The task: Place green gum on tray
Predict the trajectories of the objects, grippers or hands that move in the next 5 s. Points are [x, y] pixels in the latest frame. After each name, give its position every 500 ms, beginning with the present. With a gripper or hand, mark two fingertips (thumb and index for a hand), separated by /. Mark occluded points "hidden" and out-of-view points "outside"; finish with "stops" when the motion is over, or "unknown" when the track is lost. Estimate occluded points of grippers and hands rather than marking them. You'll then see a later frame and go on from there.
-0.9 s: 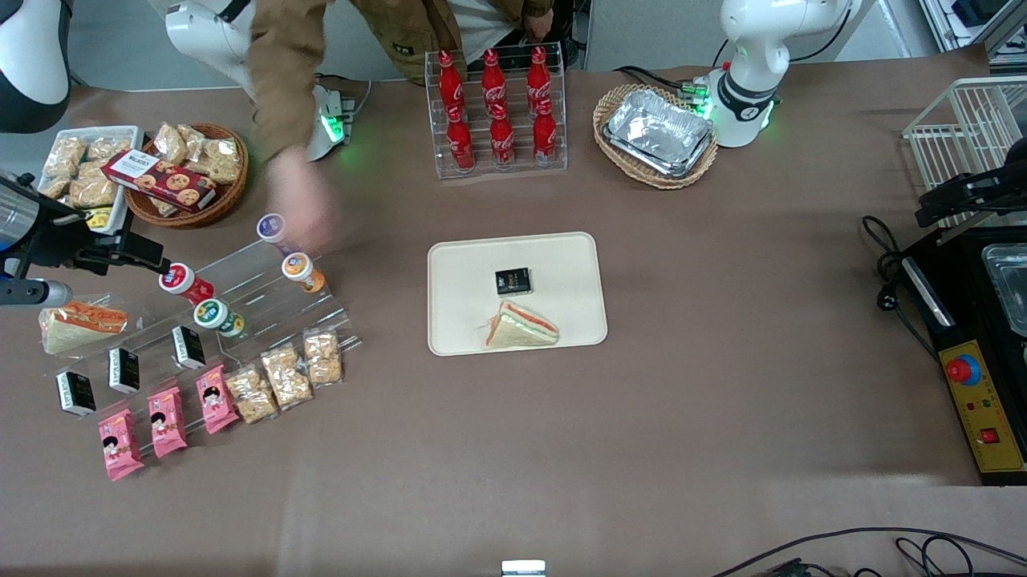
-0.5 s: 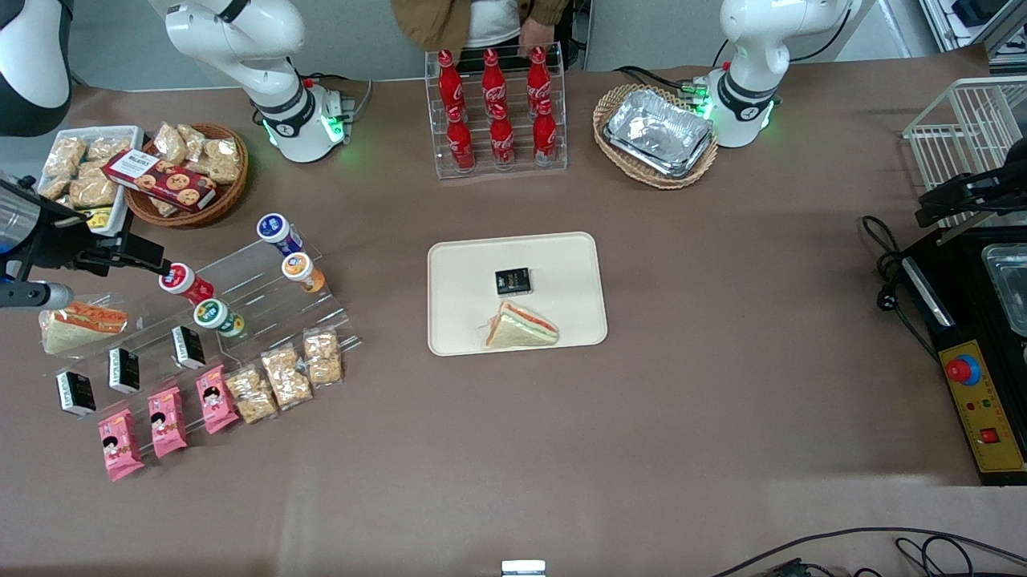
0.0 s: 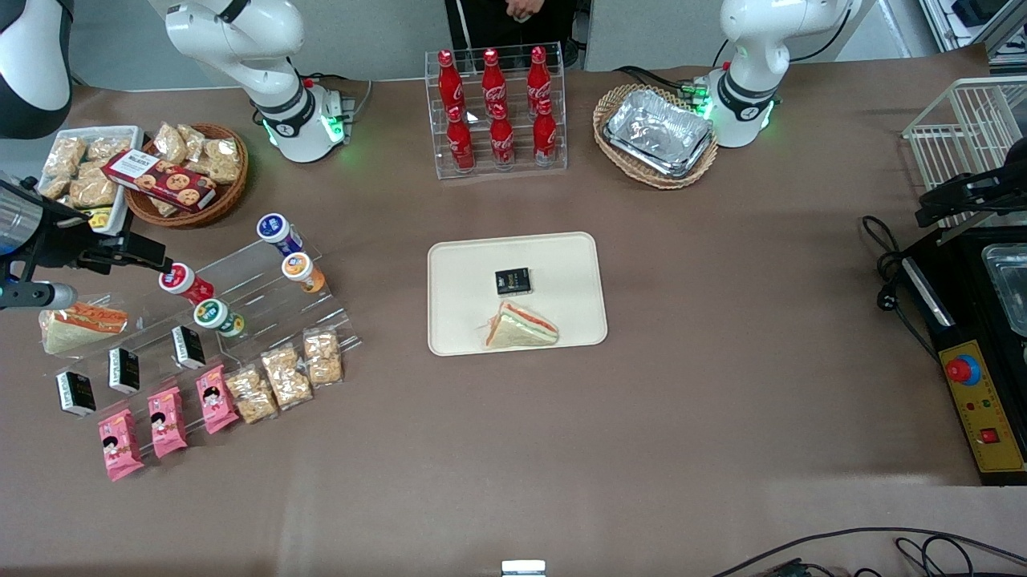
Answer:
green gum bottle: [220, 317] [220, 317] [220, 317] [220, 317] [220, 317] [219, 318] [203, 321] [156, 295] [172, 267] [254, 256] [333, 266]
hand on the left: [526, 8]/[526, 19] outside outside outside outside [503, 5]/[503, 15] [518, 12]/[518, 26] [505, 7]/[504, 19] [496, 3]/[493, 14] stops
gripper: [114, 268]/[169, 267] [98, 283]/[151, 268] [130, 315]/[178, 295] [160, 323]/[205, 306] [187, 324]/[229, 308] [202, 323]/[228, 313] [191, 327]/[217, 316] [144, 302]/[173, 289] [135, 268]/[168, 257] [266, 233]/[299, 228] [373, 252]/[403, 249]

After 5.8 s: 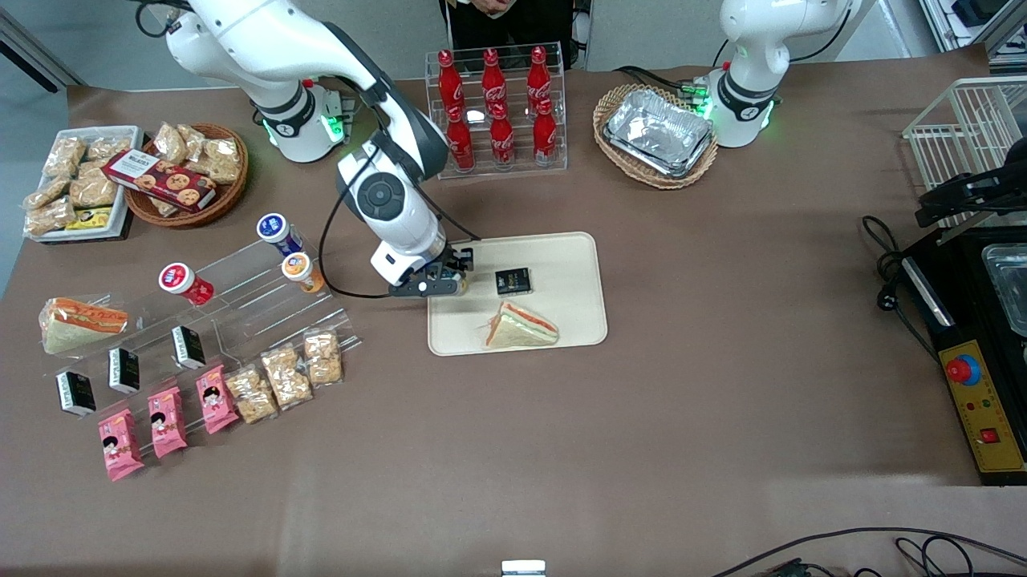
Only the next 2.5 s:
gripper: [440, 275]/[465, 273] [443, 277]/[468, 275] [424, 280]/[464, 279] [311, 279]/[355, 283] [205, 268]/[255, 271] [135, 260]/[190, 260]

